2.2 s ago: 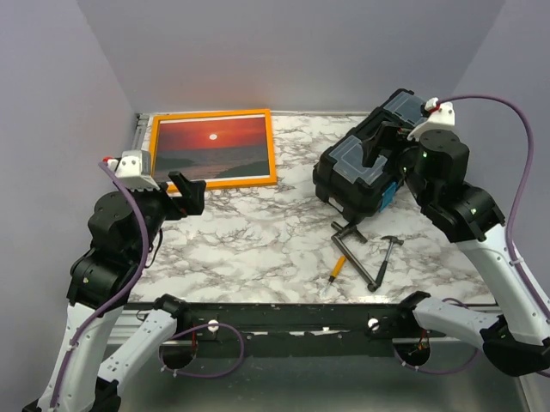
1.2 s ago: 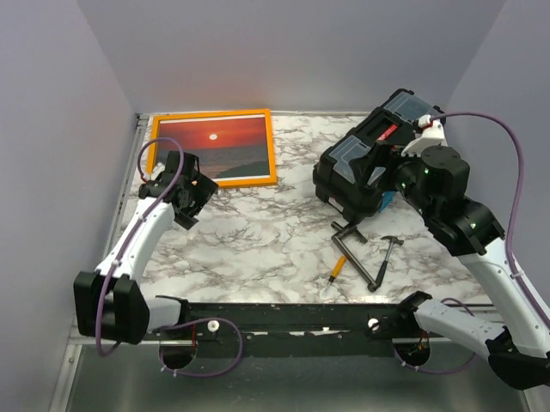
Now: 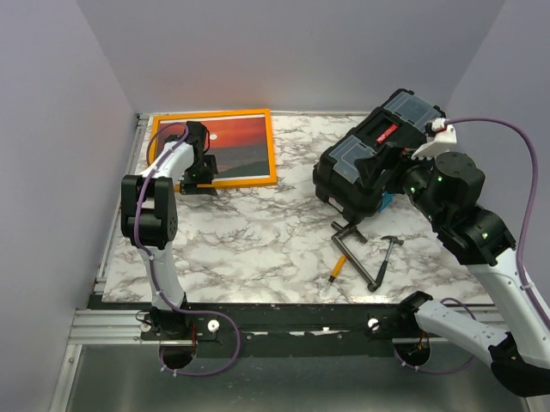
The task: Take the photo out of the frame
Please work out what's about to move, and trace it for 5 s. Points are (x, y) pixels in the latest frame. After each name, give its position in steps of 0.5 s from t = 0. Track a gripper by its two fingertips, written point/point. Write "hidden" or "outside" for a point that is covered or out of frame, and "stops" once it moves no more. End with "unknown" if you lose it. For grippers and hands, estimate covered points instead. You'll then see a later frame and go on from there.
orange wooden picture frame: (212, 149) (212, 149) (211, 149) (211, 149) (211, 150) (216, 160) (227, 180) (228, 186) (227, 189) (225, 193) (219, 201)
robot's left gripper: (213, 194)/(213, 174) (205, 194)/(209, 170) (180, 188)/(200, 165) (167, 198)/(195, 187) (175, 203)/(204, 195) (170, 217)/(193, 196) (197, 250)/(207, 221) (205, 242)/(211, 216) (209, 228)/(211, 213) (210, 223)/(211, 218) (196, 229)/(197, 223)
robot's right gripper: (358, 159)/(390, 161) (324, 161)/(353, 159) (249, 159)/(277, 155) (237, 195)/(251, 176) (236, 190)/(240, 180) (237, 199)/(239, 193) (244, 227)/(246, 222) (238, 231)/(241, 227) (234, 234)/(236, 231) (229, 235)/(232, 231) (212, 258)/(231, 228)

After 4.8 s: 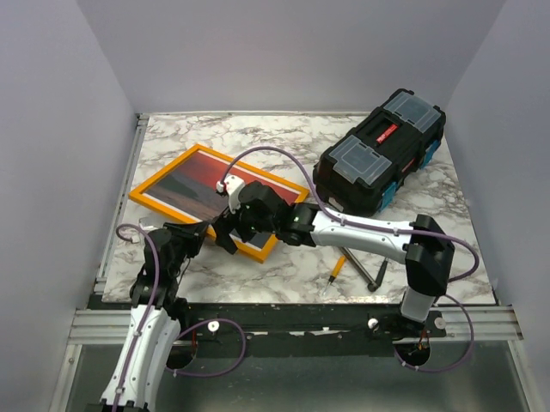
orange wooden picture frame: (224, 197) (211, 207) (208, 207) (207, 205) (200, 198) (215, 177) (240, 174) (248, 188) (253, 199) (251, 206) (250, 215)
robot's left gripper: (205, 227)/(206, 222) (188, 231)/(189, 225) (184, 232)/(186, 225) (165, 232)/(180, 206) (99, 227)/(123, 199) (99, 228)/(125, 200) (124, 221)/(151, 198) (156, 216)/(182, 197) (172, 222)/(196, 204) (178, 221)/(200, 203) (179, 221)/(201, 204)
robot's right gripper: (217, 243)/(236, 220) (217, 275)/(233, 244) (238, 254)/(245, 239) (236, 245)/(238, 239) (228, 235)/(231, 228) (242, 197)/(249, 193) (270, 197)/(277, 195) (293, 218)/(298, 219) (296, 235)/(301, 237) (292, 243)/(299, 247) (293, 256)/(318, 260)

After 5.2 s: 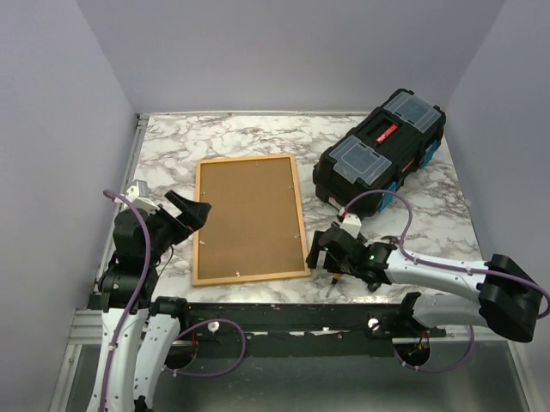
orange-handled screwdriver: (337, 275) (342, 278) (339, 276) (307, 248) (284, 234) (279, 241) (282, 254) (285, 260) (285, 259) (299, 234) (309, 214)
robot's left gripper: (186, 219)/(209, 204) (223, 223)/(242, 218) (257, 236)/(277, 236) (281, 247)/(294, 250) (285, 247)/(292, 249) (283, 256)/(283, 256) (285, 277)/(285, 278) (286, 283)/(287, 284) (287, 282)/(287, 283) (260, 247)/(275, 257) (248, 264)/(266, 260)
robot's right gripper: (309, 258)/(336, 263) (339, 263)/(357, 268) (346, 270)/(350, 271) (307, 237)/(310, 237) (276, 215)/(278, 215) (278, 229)/(296, 218) (283, 259)/(286, 248) (285, 263)/(286, 255) (283, 259)/(283, 258) (291, 229)/(295, 228) (303, 213)/(307, 213)

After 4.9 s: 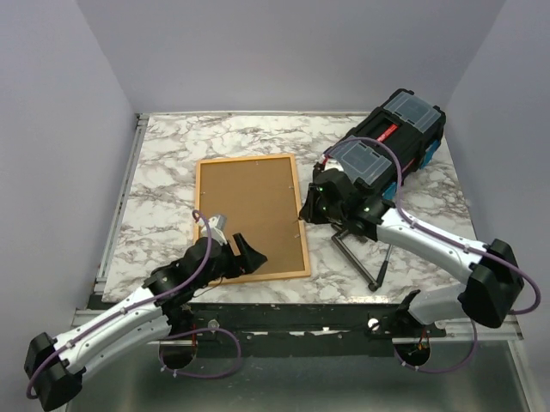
orange wooden picture frame: (250, 218) (250, 218) (250, 218) (250, 218) (248, 217) (242, 214) stops
robot's left gripper: (247, 262)/(266, 258) (262, 276)/(276, 272) (260, 272)/(275, 268) (256, 273)/(271, 268) (254, 273)/(269, 267) (252, 272)/(267, 265) (260, 256)/(277, 261) (280, 259)/(291, 267) (283, 264)/(289, 268) (282, 264)/(292, 270) (277, 259)/(290, 266)
robot's right gripper: (303, 213)/(308, 213) (299, 226)/(303, 225) (302, 234)/(307, 233) (300, 231)/(305, 230) (299, 230)/(304, 229) (294, 224)/(299, 222) (290, 222)/(295, 221) stops

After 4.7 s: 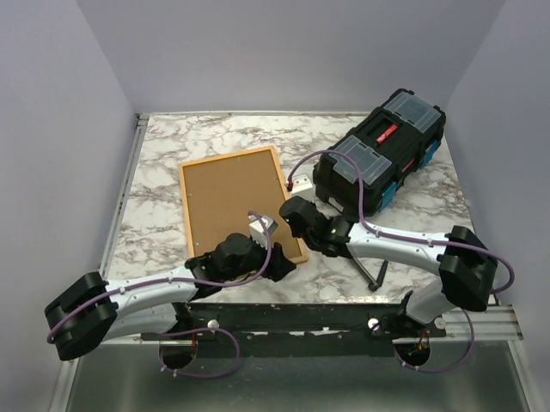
robot's left gripper: (282, 255)/(295, 264) (279, 258)/(292, 265) (280, 259)/(291, 265) (280, 259)/(291, 264) (280, 259)/(291, 264) (280, 259)/(290, 264) (278, 260)/(291, 267) (219, 230)/(243, 220) (178, 246)/(196, 227) (184, 242)/(193, 233) (185, 242)/(194, 233)
robot's right gripper: (294, 218)/(298, 217) (291, 221)/(296, 219) (290, 220)/(295, 218) (291, 220)/(296, 219) (292, 218)/(297, 217) (289, 216)/(294, 214) (292, 210)/(297, 209) (282, 189)/(286, 187) (278, 190)/(283, 188) (276, 179)/(280, 177) (274, 167)/(278, 165)

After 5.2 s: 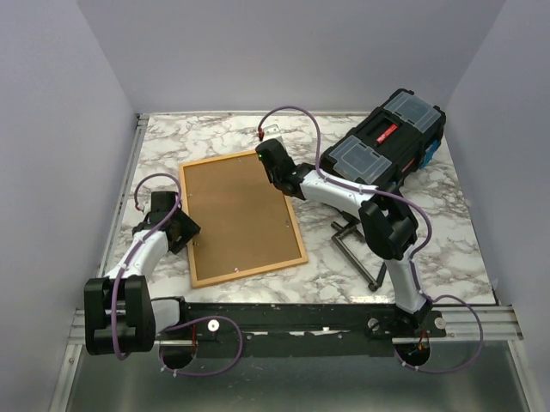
robot's left gripper: (184, 242)/(195, 231) (181, 236)/(190, 225) (185, 231)/(189, 226) (185, 231)/(189, 226) (185, 232)/(189, 227) (184, 235)/(188, 230) stops
robot's right gripper: (275, 169)/(280, 168) (276, 169)/(280, 168) (274, 165)/(279, 164) (276, 168)/(281, 167) (277, 176)/(282, 175) (280, 185)/(284, 183) (276, 198)/(281, 197) (279, 184)/(284, 183) stops

